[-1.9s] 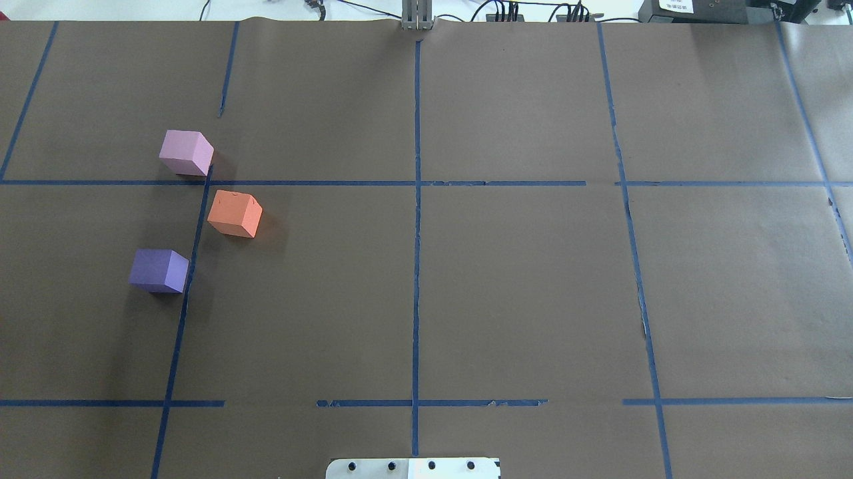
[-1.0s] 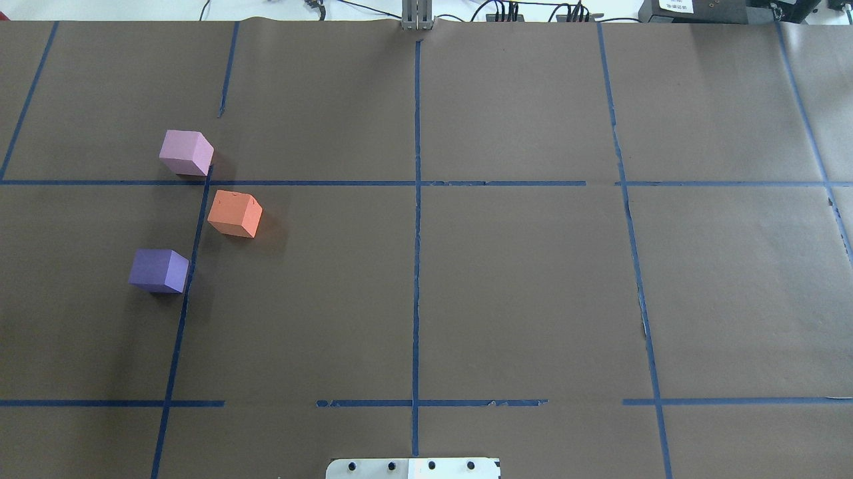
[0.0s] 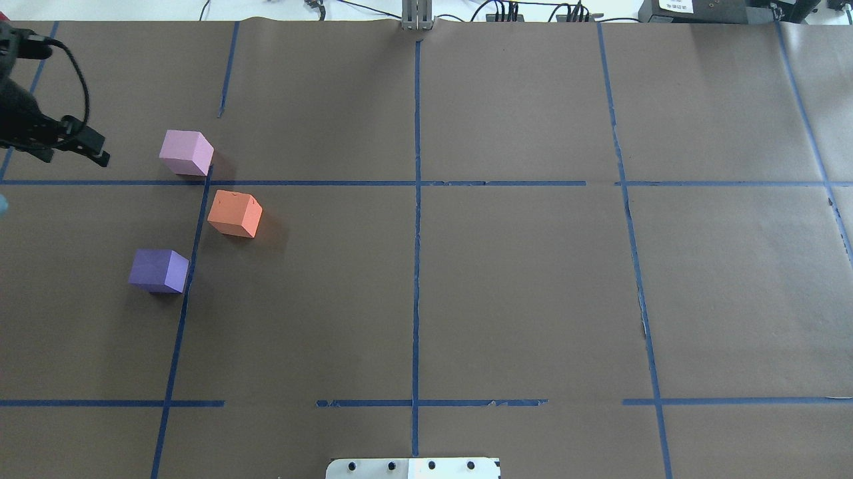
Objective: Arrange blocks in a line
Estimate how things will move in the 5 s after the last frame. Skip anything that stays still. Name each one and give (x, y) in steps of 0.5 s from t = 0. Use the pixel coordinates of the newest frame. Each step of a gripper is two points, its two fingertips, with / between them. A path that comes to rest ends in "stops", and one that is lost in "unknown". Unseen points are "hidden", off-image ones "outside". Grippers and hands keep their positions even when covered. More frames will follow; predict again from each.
orange block: (235, 214) (235, 214) (235, 214) (235, 214) (235, 214) (235, 214) (235, 214) (229, 212) (194, 198) (159, 185) (143, 184)
robot's left gripper: (48, 156)/(101, 162) (158, 187)/(205, 195) (192, 199)/(238, 208) (196, 205)/(243, 208) (201, 208)/(247, 210) (206, 213)/(252, 215) (214, 219)/(257, 222) (222, 222)/(256, 224) (211, 198)/(241, 199) (148, 178)/(180, 179) (129, 194)/(160, 195)

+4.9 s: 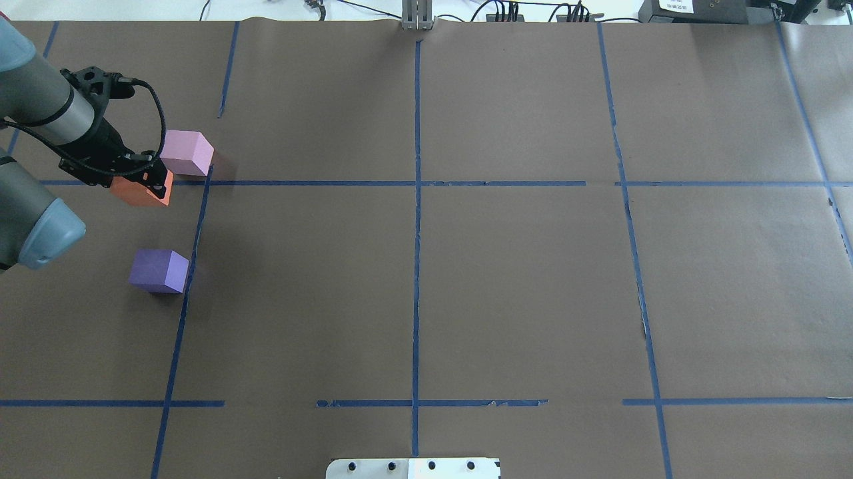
orange block: (140, 182) (152, 191) (163, 200) (168, 205) stops
robot's left gripper: (129, 192)/(160, 193) (137, 199)/(168, 200) (151, 210)/(181, 212) (155, 214)/(184, 216) (155, 215)/(185, 217) (149, 214)/(190, 216) (144, 211)/(190, 214) (136, 198)/(183, 200) (117, 177)/(167, 178) (9, 137)/(63, 144) outside

